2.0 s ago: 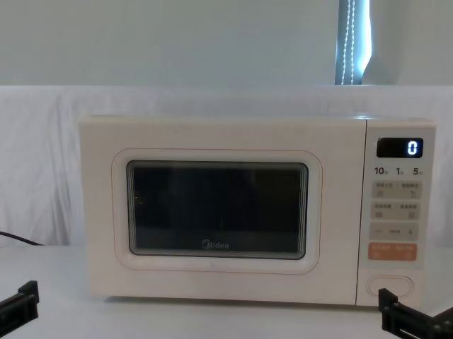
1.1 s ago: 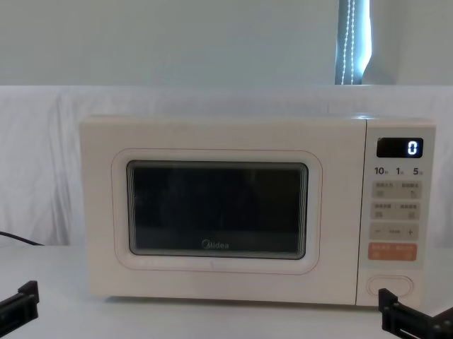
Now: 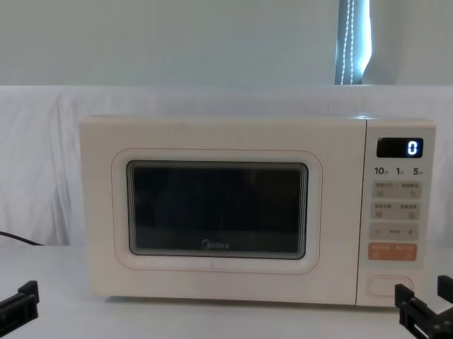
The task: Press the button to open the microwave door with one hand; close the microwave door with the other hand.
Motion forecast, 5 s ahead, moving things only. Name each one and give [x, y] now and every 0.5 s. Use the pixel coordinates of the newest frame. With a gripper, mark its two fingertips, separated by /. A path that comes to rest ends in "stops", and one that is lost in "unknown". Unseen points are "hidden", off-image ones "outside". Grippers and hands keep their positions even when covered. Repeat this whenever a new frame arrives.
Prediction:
right black gripper: [400, 293]/[442, 285] [410, 291]/[439, 285] [421, 288]/[437, 285] [426, 277]/[435, 275] [420, 263]/[428, 262] [409, 269]/[417, 268] [403, 276]/[411, 275] [400, 283]/[408, 281] [395, 287]/[403, 285] [393, 287]/[400, 286] [391, 287]/[399, 285]

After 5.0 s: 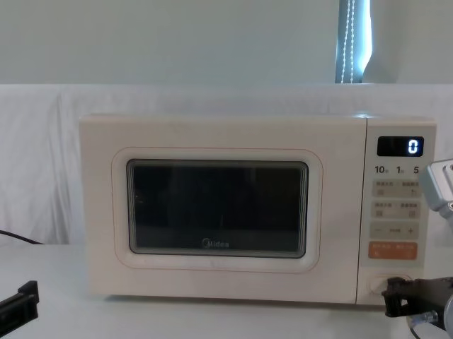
cream microwave door: [223, 210] [223, 210] [223, 210] [223, 210] [224, 215] [206, 228] [153, 239] [115, 241] stops

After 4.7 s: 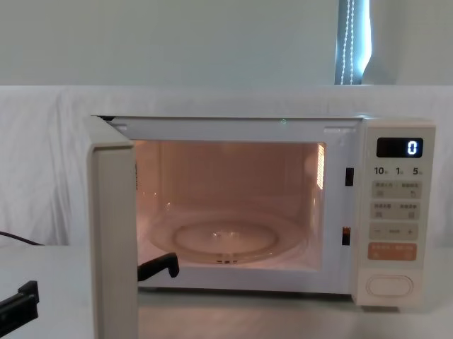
left black gripper: [33, 290]/[0, 290] [33, 290]/[0, 290] [33, 290]/[0, 290] [33, 290]/[0, 290] [33, 290]/[0, 290] [33, 290]/[0, 290] [33, 290]/[0, 290] [33, 290]/[0, 290] [32, 290]/[0, 290] [25, 290]/[0, 290] [15, 290]/[0, 290]

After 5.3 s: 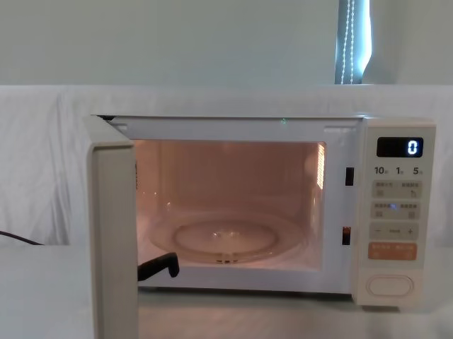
cream microwave door: [112, 241] [112, 241] [112, 241] [112, 241] [118, 241] [148, 240] [181, 236] [210, 231] [222, 227] [226, 221] [226, 216]
left black gripper: outside outside outside [11, 194]/[8, 194] [62, 177]/[53, 178] [117, 166]/[109, 167] [161, 159]/[153, 159] [199, 155]/[191, 155] [222, 156]/[214, 156] [237, 150]/[230, 150] [248, 145]/[241, 145]

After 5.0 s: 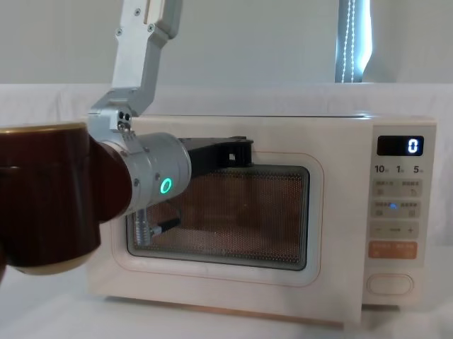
left black gripper: [248, 145]/[241, 145] [244, 146]/[237, 146] [241, 147]/[234, 147] [238, 149]/[231, 149] [231, 142]/[223, 142] [201, 137]/[186, 137] [156, 156]/[120, 155] [98, 200]/[37, 199] [64, 242]/[2, 243] [52, 280]/[0, 281] [50, 287]/[0, 288]

